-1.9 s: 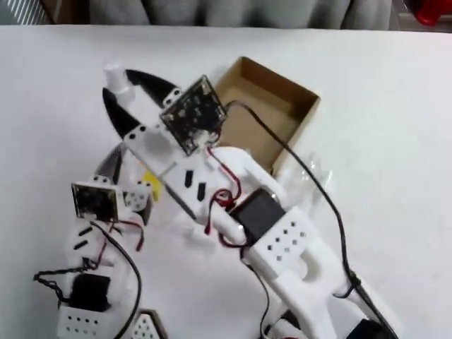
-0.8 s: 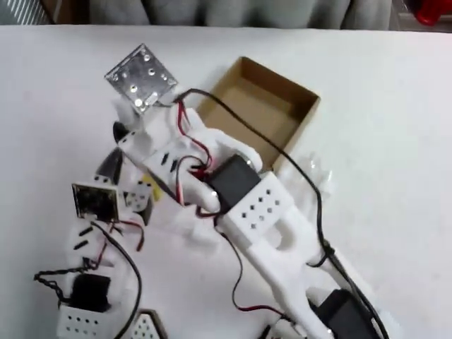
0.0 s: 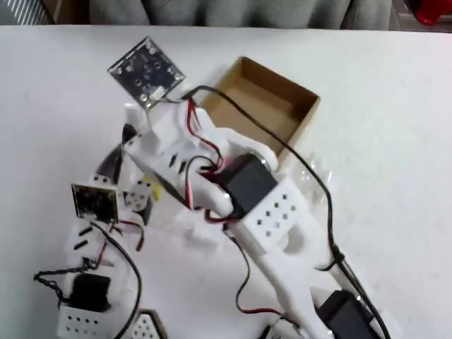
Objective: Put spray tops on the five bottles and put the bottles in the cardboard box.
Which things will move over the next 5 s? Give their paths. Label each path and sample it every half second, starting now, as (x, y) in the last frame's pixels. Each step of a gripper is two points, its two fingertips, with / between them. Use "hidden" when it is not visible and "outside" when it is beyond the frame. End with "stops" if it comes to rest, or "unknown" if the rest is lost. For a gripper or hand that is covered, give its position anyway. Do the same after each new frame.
cardboard box: (254, 119) (254, 119) (254, 119) (254, 119) (254, 119) (254, 119) (254, 119) (253, 119) (247, 123) (242, 127) (236, 132)
white spray top with tube: (188, 233) (188, 233) (188, 233) (188, 233) (188, 233) (188, 230) (188, 228) (188, 229) (186, 236) (185, 242) (184, 249)
clear plastic bottle: hidden hidden (205, 162) (205, 162) (205, 162) (205, 162) (205, 162) (204, 164) (203, 172) (201, 181) (199, 189)
clear plastic bottle: (294, 185) hidden (294, 185) (294, 185) (294, 185) (294, 185) (294, 185) (294, 186) (297, 188) (299, 191) (301, 194)
right gripper: (126, 124)/(148, 108) (146, 87)/(158, 81) (140, 99)/(153, 90) (150, 95)/(164, 86) (238, 80)/(251, 75) (305, 101)/(319, 100) (320, 114)/(334, 115) (311, 121)/(324, 122) (303, 126)/(316, 126) (295, 130)/(307, 130) (287, 135)/(300, 133)

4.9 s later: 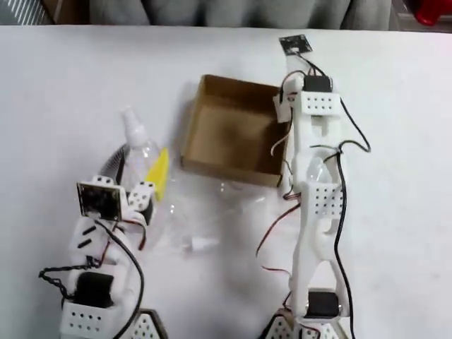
clear bottle with spray top: (139, 152) (139, 152) (139, 153) (140, 154) (140, 154) (115, 148) (80, 119) (138, 94) (175, 78) (202, 72) (210, 79)
cardboard box: (237, 131) (230, 139) stops
white spray top with tube: (184, 247) (184, 254) (185, 257) stops
clear plastic bottle: (199, 187) (196, 198) stops
left gripper: (127, 144)/(167, 148) (128, 143)/(167, 147) (128, 145)/(167, 148) (127, 146)/(167, 150) (127, 148)/(166, 152) (101, 144)/(142, 143) (68, 124)/(110, 119) (121, 102)/(164, 106) (159, 79)/(199, 83) (187, 68)/(223, 73) (200, 72)/(230, 80)
right gripper: (288, 134)/(301, 133) (282, 138)/(294, 136) (282, 140)/(296, 138) (285, 142)/(299, 141) (288, 144)/(302, 143) (292, 162)/(306, 161) (308, 194)/(321, 194) (323, 226)/(337, 228) stops

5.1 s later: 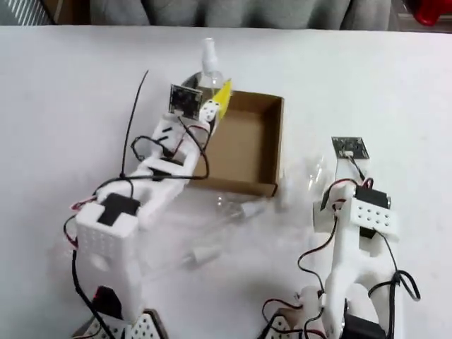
clear bottle with spray top: (211, 78) (213, 81) (211, 87) (213, 99) (213, 97) (212, 100) (212, 100) (212, 100) (212, 100) hidden hidden
left gripper: (201, 71)/(231, 79) (203, 75)/(232, 81) (202, 79)/(231, 85) (201, 85)/(242, 97) (200, 85)/(246, 99) (197, 87)/(244, 104) (194, 78)/(239, 93) (185, 91)/(224, 101) (192, 107)/(212, 111) (205, 125)/(219, 128) (207, 126)/(221, 130)

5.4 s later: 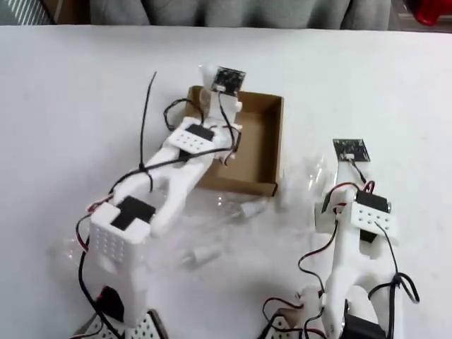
clear bottle with spray top: (211, 100) (209, 97) (207, 91) (205, 87) (204, 87) hidden hidden (203, 90) stops
clear plastic bottle: (112, 245) (112, 245) (112, 245) (112, 245) (112, 245) (112, 245) (112, 245) (112, 245) (112, 245) (114, 244) (126, 236)
left gripper: (208, 128)/(222, 131) (204, 124)/(219, 128) (202, 120)/(216, 124) (199, 117)/(213, 121) (197, 116)/(211, 120) (195, 115)/(209, 119) (171, 129)/(185, 132) (127, 157)/(142, 158) (64, 201)/(81, 195) (48, 237)/(81, 218) (53, 256)/(107, 229)

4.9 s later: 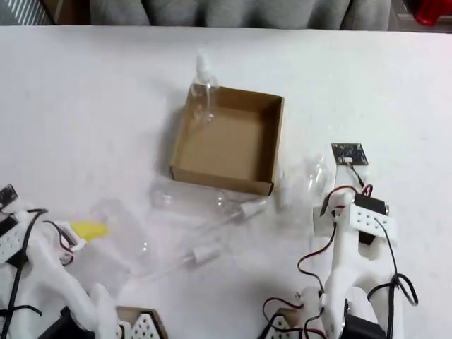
clear plastic bottle: (92, 265) (90, 262) (85, 251) (80, 238) (75, 228) (70, 219) (68, 215) (67, 215) (61, 214) (49, 211) (42, 210)
left gripper: (52, 256)/(108, 229) (59, 253)/(100, 230) (53, 236)/(91, 216) (43, 218)/(88, 199) (42, 216)/(93, 195) (40, 213)/(97, 190) (41, 212)/(94, 190) (45, 210)/(86, 194) (41, 207)/(78, 191) (30, 206)/(64, 189) (24, 207)/(57, 190)
right gripper: (323, 227)/(337, 229) (323, 227)/(337, 229) (323, 227)/(337, 229) (323, 227)/(337, 229) (323, 227)/(337, 229) (323, 227)/(337, 229) (323, 227)/(337, 229) (323, 227)/(337, 229) (323, 227)/(337, 229) (306, 227)/(320, 224) (247, 249)/(254, 238)

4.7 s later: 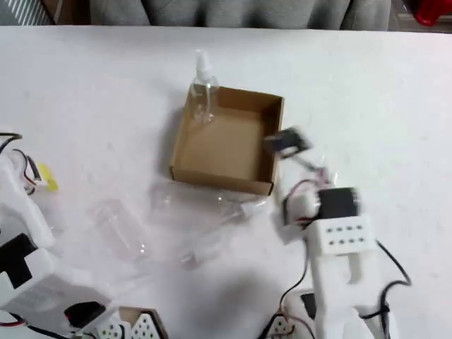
white spray top with tube: (185, 260) (185, 260) (185, 260) (185, 260) (197, 256) (258, 234) (319, 213) (370, 222) stops
clear plastic bottle: (124, 236) (124, 236) (124, 236) (124, 233) (124, 231) (122, 229) (120, 227) (121, 227) (121, 226) (129, 221) (132, 224)
clear plastic bottle: (43, 210) (42, 210) (42, 210) (41, 210) (41, 210) (46, 209) (51, 209) (64, 214) (71, 215) (83, 213) (86, 216)
left gripper: (25, 207)/(58, 190) (23, 208)/(56, 191) (23, 208)/(56, 192) (23, 208)/(55, 191) (23, 207)/(56, 190) (29, 205)/(62, 188) (35, 202)/(69, 186) (49, 210)/(83, 201) (59, 210)/(93, 204) (71, 202)/(104, 199) (74, 203)/(107, 199)
right gripper: (295, 227)/(308, 221) (215, 264)/(218, 249) (206, 280)/(208, 255) (204, 269)/(205, 251) (214, 257)/(215, 245) (275, 242)/(279, 231) (336, 227)/(342, 216) (386, 238)/(393, 228) (388, 238)/(395, 227) (400, 236)/(412, 222) (413, 255)/(425, 243)

